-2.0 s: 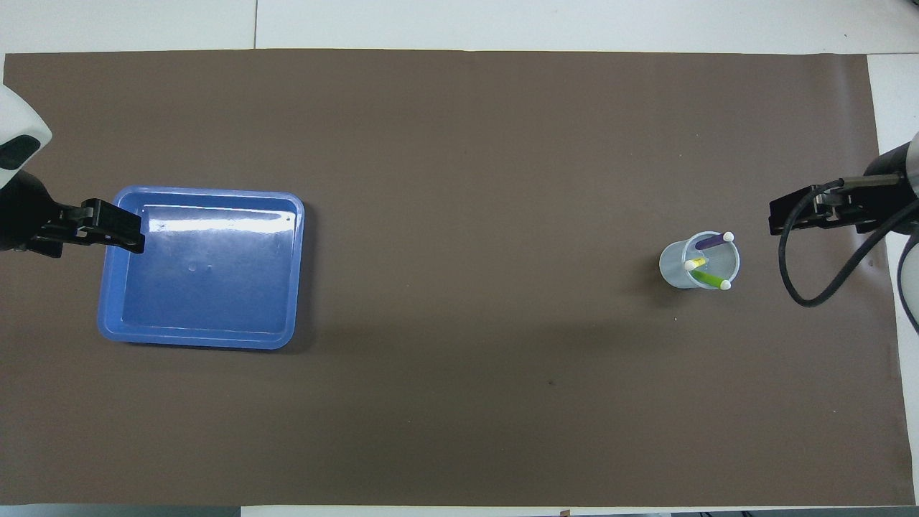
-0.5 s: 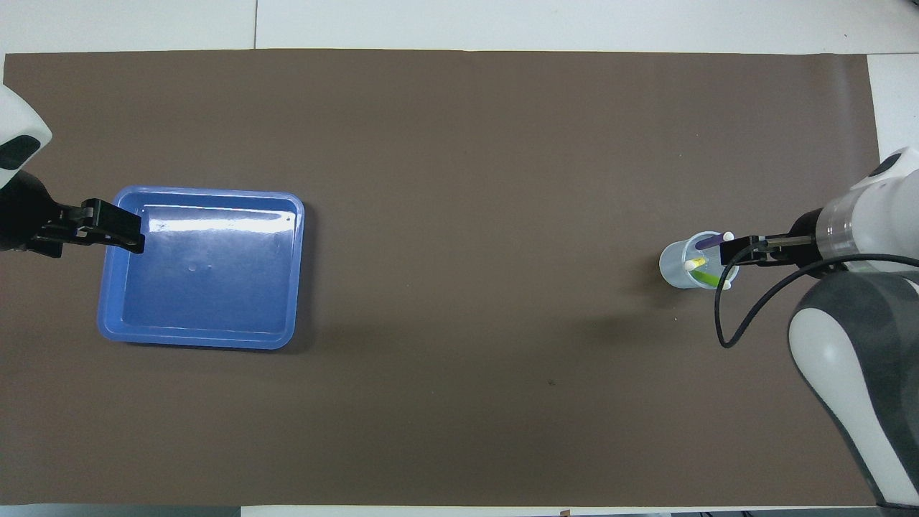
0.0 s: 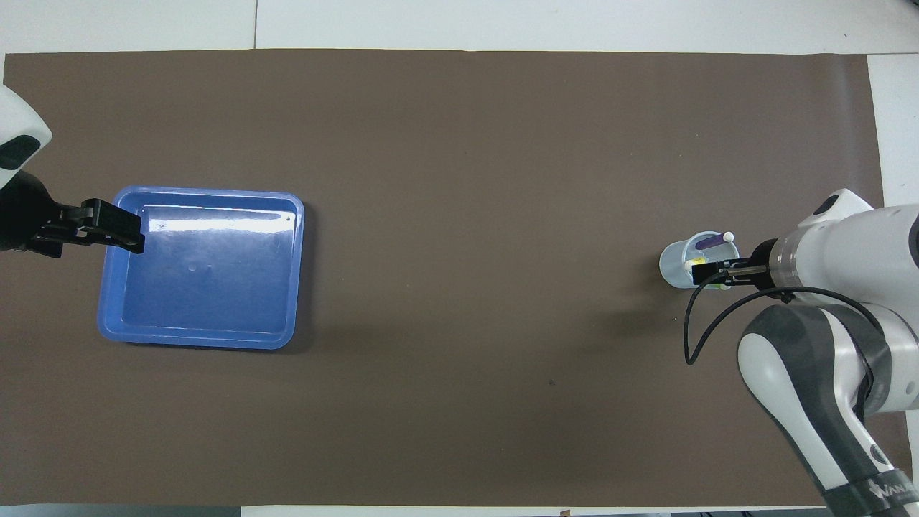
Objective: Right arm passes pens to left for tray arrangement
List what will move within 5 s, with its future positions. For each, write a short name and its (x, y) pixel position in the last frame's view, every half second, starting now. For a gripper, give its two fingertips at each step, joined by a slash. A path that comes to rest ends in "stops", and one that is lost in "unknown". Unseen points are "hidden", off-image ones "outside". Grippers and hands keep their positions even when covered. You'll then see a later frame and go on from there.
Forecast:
green pen: (707, 279) (707, 279) (707, 278) (714, 278) (734, 280) (661, 278) (583, 274) (458, 279) (344, 287) (297, 282) (268, 282)
robot's left gripper: (134, 243)/(56, 247) (134, 243)/(56, 247) (134, 243)/(56, 247) (134, 243)/(56, 247) (134, 243)/(56, 247) (132, 243)/(53, 247) (132, 238)/(77, 266) (191, 215)/(176, 278) (197, 211)/(209, 288) (211, 217)/(224, 297) (239, 223)/(248, 305)
robot's right gripper: (760, 271)/(701, 275) (751, 276)/(696, 280) (727, 280)/(711, 281) (731, 276)/(720, 276) (766, 282)/(754, 283) (712, 283)/(702, 283) (573, 279)/(565, 278) (448, 295)/(439, 295) (392, 300)/(382, 300) (346, 292)/(336, 290) (318, 295)/(307, 293)

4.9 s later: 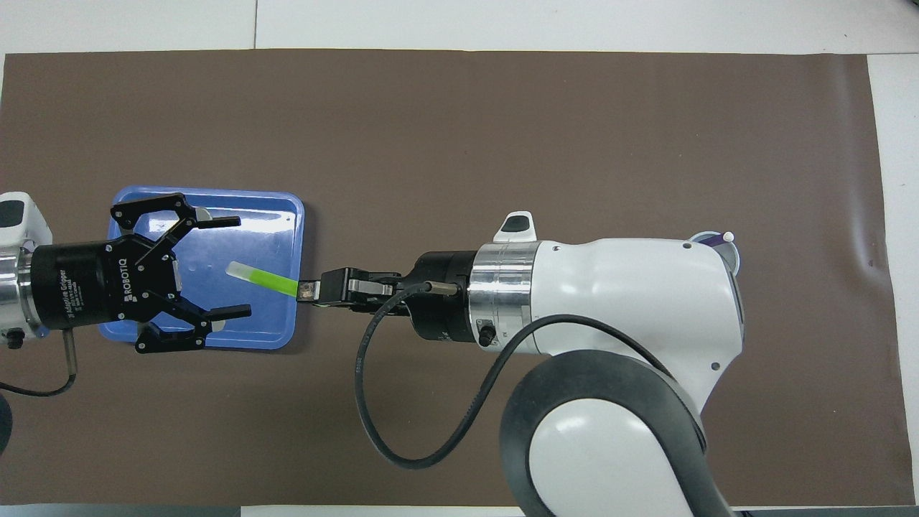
green pen: (270, 281) (262, 284) (261, 286) (260, 287) (254, 286) (254, 281) (255, 296) (247, 282) stops
robot's left gripper: (235, 221)/(245, 303) (255, 238)/(261, 297) (264, 263)/(266, 289) (258, 272)/(260, 289) (257, 273)/(258, 289) (241, 266)/(243, 281) (234, 283)/(232, 296) (236, 256)/(228, 264) (233, 252)/(223, 255) (238, 256)/(228, 258) (244, 263)/(234, 265)
robot's right gripper: (321, 295)/(310, 293) (309, 300)/(298, 298) (309, 299)/(298, 297) (310, 296)/(299, 293) (311, 297)/(295, 294) (377, 288)/(321, 279) (502, 253)/(449, 249) (635, 232)/(580, 230) (746, 214)/(681, 217) (813, 199)/(741, 199) (790, 207)/(726, 205)

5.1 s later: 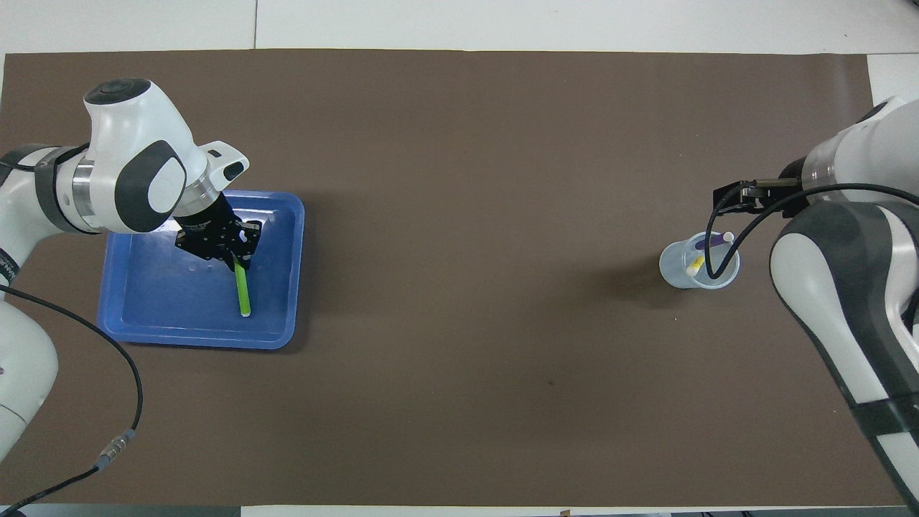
purple pen: (708, 243) (708, 243) (708, 243) (711, 246) (725, 254) (701, 275) (565, 281) (419, 275) (344, 275) (298, 267) (293, 271)
robot's left gripper: (244, 263)/(234, 265) (257, 260)/(220, 264) (255, 258)/(217, 263) (229, 241)/(179, 250) (186, 230)/(129, 264) (170, 225)/(140, 284) (197, 234)/(190, 306) (250, 232)/(253, 308) (294, 229)/(302, 308) (290, 233)/(301, 303) (294, 238)/(303, 295)
robot's right gripper: (786, 209)/(723, 207) (752, 230)/(699, 228) (751, 236)/(705, 233) (731, 237)/(721, 237) (754, 241)/(742, 240) (724, 272)/(713, 270) (572, 275)/(564, 267) (450, 283)/(444, 270) (365, 275)/(360, 259) (330, 275)/(325, 260) (329, 276)/(324, 261)

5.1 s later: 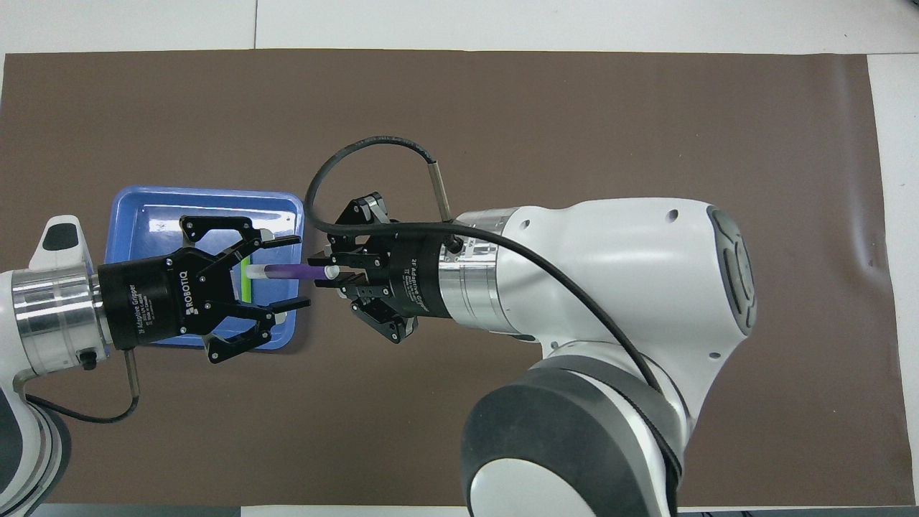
purple pen: (293, 271) (293, 273) (291, 273) (279, 270) (260, 278) (235, 292) (181, 284) (184, 280) (192, 274) (169, 273) (156, 273)
robot's left gripper: (293, 238)/(302, 295) (296, 256)/(298, 272) (294, 257)/(296, 271) (285, 253)/(288, 268) (256, 259)/(257, 273) (217, 266)/(210, 275) (187, 267)/(178, 269) (192, 263)/(183, 263) (198, 262)/(179, 264) (206, 260)/(168, 263) (204, 260)/(166, 263)
robot's right gripper: (329, 276)/(324, 261) (328, 277)/(323, 262) (326, 277)/(320, 262) (352, 297)/(327, 237) (437, 289)/(391, 230) (580, 255)/(521, 223) (685, 254)/(621, 246) (723, 258)/(662, 267) (722, 261)/(670, 275) (713, 262)/(691, 268) (706, 257)/(694, 261)

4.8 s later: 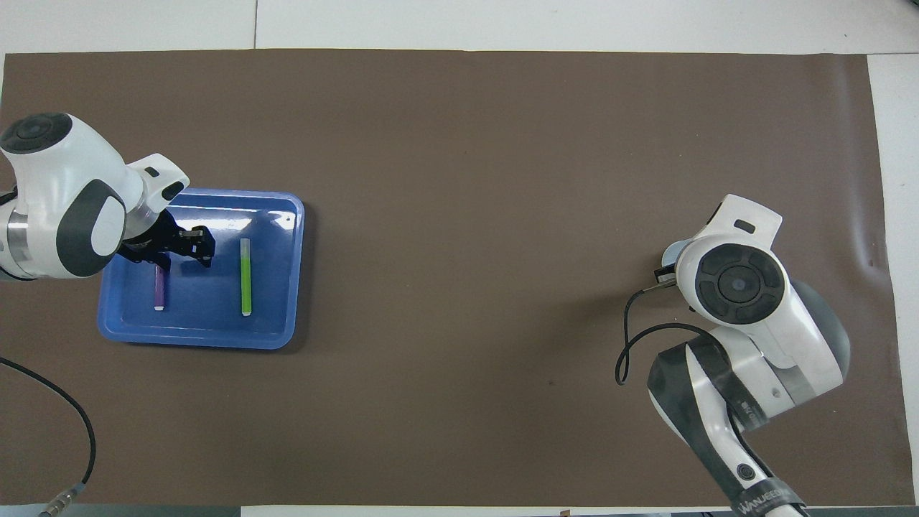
yellow pen: hidden hidden hidden (590, 254) (518, 250) (399, 248) (347, 248) (334, 251) (332, 255) (303, 242) (247, 267)
robot's left gripper: (205, 260)/(167, 263) (204, 260)/(165, 263) (203, 245)/(161, 256) (191, 213)/(158, 259) (222, 204)/(211, 271) (283, 206)/(289, 279) (323, 219)/(334, 291) (331, 232)/(339, 283) (330, 244)/(333, 258) (311, 235)/(313, 249) (226, 257)/(223, 268)
robot's right gripper: (706, 259)/(693, 263) (718, 251)/(706, 254) (760, 249)/(745, 252) (672, 254)/(659, 252) (549, 251)/(541, 241) (439, 257)/(435, 243) (380, 250)/(376, 234) (376, 252)/(372, 237) (371, 260)/(366, 244) (423, 275)/(398, 218) (604, 251)/(549, 215)

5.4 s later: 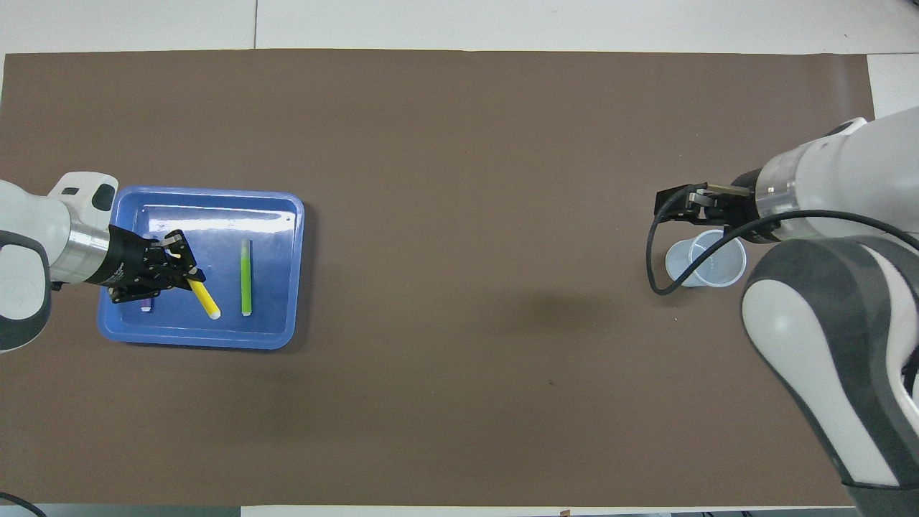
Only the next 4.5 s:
yellow pen: (200, 292) (185, 284) (190, 276) (195, 273) stops
robot's left gripper: (199, 274)/(191, 281) (187, 271)/(178, 273) (190, 265)/(181, 266) (202, 262)/(172, 266) (210, 257)/(158, 264) (164, 228)/(102, 243) (127, 254)/(47, 274) (121, 260)/(40, 281) (125, 262)/(43, 281) (134, 244)/(55, 264)
robot's right gripper: (718, 230)/(656, 216) (837, 200)/(767, 193) (887, 201)/(807, 195) (903, 213)/(823, 205) (909, 223)/(828, 216) (899, 229)/(818, 221) (889, 231)/(808, 223) (881, 231)/(800, 222) stops

